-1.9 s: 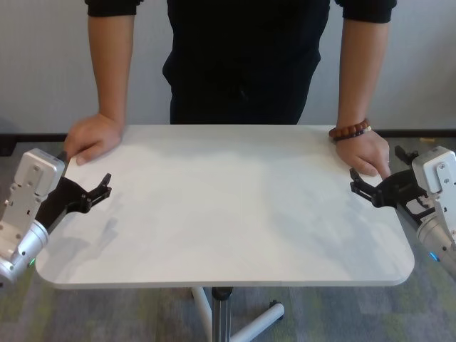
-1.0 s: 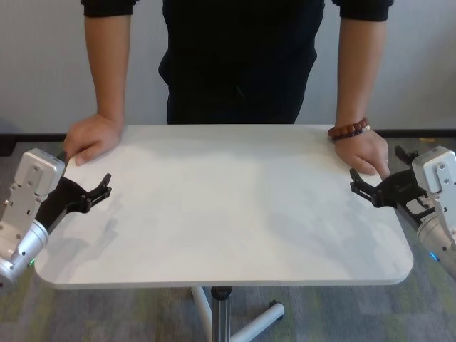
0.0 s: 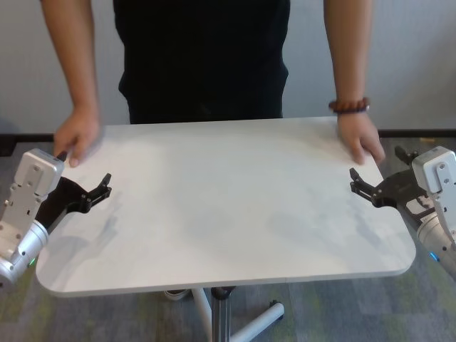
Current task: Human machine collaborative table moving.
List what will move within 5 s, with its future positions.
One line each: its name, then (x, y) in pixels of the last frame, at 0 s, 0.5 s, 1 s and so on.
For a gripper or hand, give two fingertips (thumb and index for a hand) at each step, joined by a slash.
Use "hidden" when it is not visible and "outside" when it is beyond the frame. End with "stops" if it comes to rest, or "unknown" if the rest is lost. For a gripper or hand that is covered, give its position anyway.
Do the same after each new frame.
left gripper: (64, 152)/(109, 175) (64, 152)/(109, 175) (64, 152)/(109, 175) (64, 152)/(109, 175) (64, 152)/(109, 175) (64, 152)/(109, 174) (61, 157)/(106, 181) (50, 183)/(95, 214) (42, 215)/(86, 252) (45, 248)/(81, 287) (57, 261)/(85, 300)
right gripper: (397, 148)/(352, 170) (397, 148)/(352, 170) (397, 148)/(352, 170) (397, 148)/(352, 170) (397, 148)/(352, 170) (397, 148)/(352, 169) (399, 154)/(353, 176) (404, 184)/(356, 212) (402, 218)/(355, 252) (393, 248)/(350, 286) (384, 259)/(344, 298)
hand on the left: (73, 165)/(58, 158) (76, 157)/(63, 155) (80, 153)/(65, 152) (82, 151)/(65, 152) (85, 148)/(64, 151) (90, 145)/(66, 148) (104, 136)/(76, 142) (117, 133)/(81, 148) (130, 129)/(84, 153) (136, 128)/(81, 155) (135, 128)/(79, 157)
hand on the right: (361, 162)/(381, 161) (343, 150)/(373, 148) (343, 150)/(373, 147) (343, 145)/(372, 146) (343, 141)/(372, 145) (344, 138)/(372, 145) (351, 143)/(377, 149) (352, 144)/(377, 150) (352, 143)/(375, 150) (349, 140)/(372, 148) (347, 139)/(371, 146)

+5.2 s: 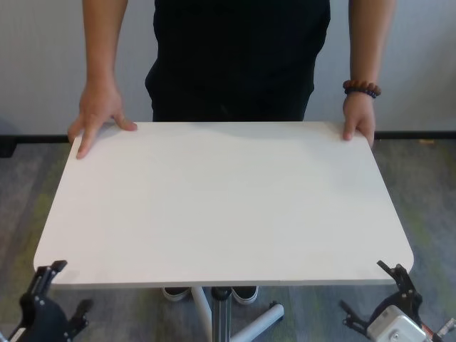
left gripper: (63, 262)/(89, 301) (73, 256)/(94, 294) (73, 251)/(92, 288) (72, 247)/(90, 284) (71, 244)/(88, 281) (70, 242)/(87, 280) (69, 241)/(87, 279) stops
right gripper: (379, 262)/(341, 302) (376, 261)/(341, 300) (360, 253)/(329, 292) (354, 248)/(324, 288) (349, 245)/(320, 285) (347, 243)/(319, 284) (346, 242)/(319, 283) stops
hand on the left: (135, 128)/(79, 157) (135, 128)/(79, 157) (135, 128)/(79, 157) (135, 127)/(80, 156) (136, 126)/(81, 155) (129, 128)/(77, 151) (117, 132)/(71, 146) (93, 129)/(80, 134) (83, 128)/(95, 130) (83, 127)/(97, 130) (87, 129)/(99, 130)
hand on the right: (347, 138)/(370, 146) (347, 138)/(370, 146) (347, 138)/(371, 146) (348, 139)/(372, 147) (349, 139)/(373, 147) (349, 140)/(373, 147) (349, 141)/(373, 147) (358, 141)/(374, 147) (366, 138)/(369, 143) (368, 133)/(357, 134) (365, 133)/(355, 133)

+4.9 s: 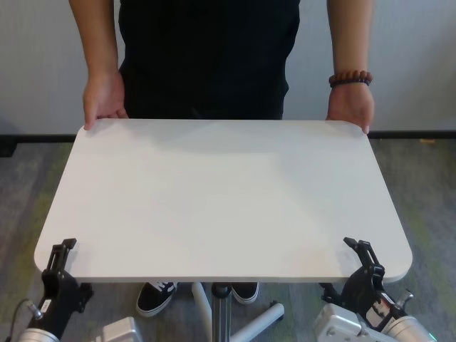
left gripper: (71, 240)/(90, 276) (71, 240)/(90, 276) (71, 240)/(90, 276) (71, 240)/(90, 276) (71, 241)/(90, 276) (73, 243)/(88, 272) (74, 245)/(86, 268) (76, 247)/(84, 265) (76, 248)/(83, 263) (75, 249)/(82, 263) (79, 250)/(85, 264)
right gripper: (345, 239)/(318, 280) (345, 239)/(318, 280) (345, 239)/(318, 280) (345, 239)/(318, 280) (344, 239)/(319, 279) (341, 243)/(323, 274) (339, 246)/(327, 268) (338, 248)/(330, 264) stops
hand on the left: (87, 129)/(99, 130) (89, 130)/(100, 130) (96, 133)/(95, 130) stops
hand on the right: (366, 133)/(355, 133) (363, 133)/(354, 133) (362, 134)/(353, 133) (362, 133)/(353, 133) (361, 134)/(353, 133) (361, 134)/(353, 133) (361, 134)/(353, 133) (361, 134)/(354, 133) (362, 133)/(354, 133) (367, 138)/(363, 138) (373, 148)/(373, 147)

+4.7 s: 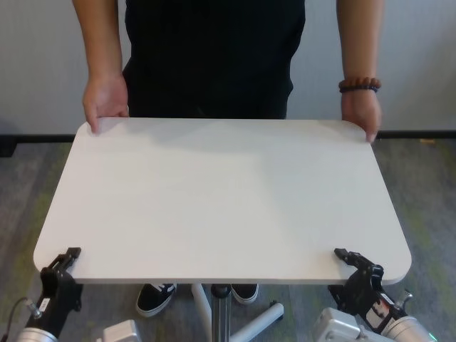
white pedestal table: (223, 212) (225, 212) (227, 211) (230, 206) (237, 196) (244, 182) (245, 170) (242, 161) (237, 154) (237, 146) (239, 146)
left gripper: (75, 249)/(81, 263) (82, 250)/(87, 264) (88, 251)/(92, 264) (91, 244)/(95, 258) (99, 231)/(102, 245) (112, 213)/(116, 228) (122, 197)/(125, 211) (120, 183)/(123, 197) (117, 174)/(120, 188) (121, 164)/(125, 178) (125, 163)/(129, 177)
right gripper: (336, 250)/(329, 265) (339, 250)/(333, 265) (343, 250)/(337, 264) (348, 246)/(342, 260) (355, 235)/(349, 249) (356, 220)/(351, 234) (349, 205)/(344, 219) (343, 191)/(338, 205) (340, 184)/(335, 198) (342, 177)/(337, 191) (342, 176)/(337, 190)
hand on the left: (95, 132)/(100, 129) (97, 130)/(101, 128) (99, 128)/(102, 126) (102, 122)/(104, 119) (110, 110)/(111, 108) (119, 97)/(118, 96) (123, 87)/(121, 86) (123, 81)/(120, 80) (111, 76)/(112, 75) (98, 84)/(89, 85) (100, 87)/(89, 89)
hand on the right: (370, 141)/(367, 140) (375, 152)/(377, 151) (380, 160)/(386, 159) (384, 155)/(390, 154) (390, 146)/(397, 145) (399, 133)/(404, 132) (399, 124)/(404, 123) (394, 116)/(400, 115) (388, 110)/(394, 109) stops

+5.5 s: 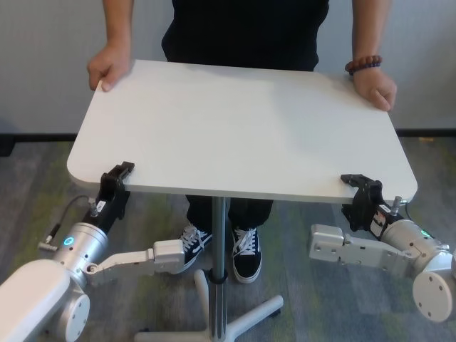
white pedestal table: (241, 147) (240, 151) (241, 157) (240, 160) (241, 163) stops
left gripper: (129, 164)/(132, 177) (130, 170)/(133, 183) (132, 177)/(135, 190) (132, 181)/(135, 195) (136, 186)/(138, 198) (140, 187)/(141, 200) stops
right gripper: (341, 177)/(337, 190) (338, 182)/(334, 195) (336, 185)/(332, 199) (333, 189)/(330, 202) (334, 191)/(330, 204) (334, 191)/(331, 204) (334, 192)/(330, 204) (333, 192)/(329, 204) (331, 192)/(328, 204) stops
hand on the left: (106, 90)/(94, 90) (106, 94)/(95, 94) (109, 102)/(97, 102) (109, 107)/(98, 106) (111, 111)/(99, 110) stops
hand on the right: (386, 109)/(391, 108) (382, 113)/(387, 113) (381, 117)/(386, 116) (378, 120)/(384, 119) stops

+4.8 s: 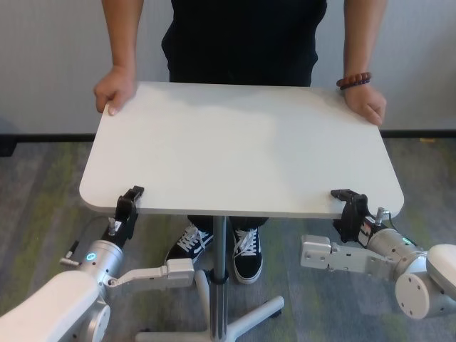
left gripper: (139, 187)/(141, 200) (140, 184)/(142, 204) (140, 179)/(145, 209) (141, 178)/(146, 211) (143, 184)/(146, 216) (143, 192)/(144, 226) (144, 198)/(143, 235) (135, 214)/(141, 256) (126, 193)/(145, 234) (135, 159)/(164, 196) (136, 142)/(169, 179)
right gripper: (331, 192)/(328, 204) (332, 188)/(325, 212) (334, 183)/(323, 218) (334, 183)/(323, 218) (333, 186)/(323, 223) (330, 193)/(323, 234) (328, 207)/(320, 252) (329, 230)/(318, 279) (337, 205)/(312, 253) (323, 168)/(297, 212) (319, 155)/(291, 200)

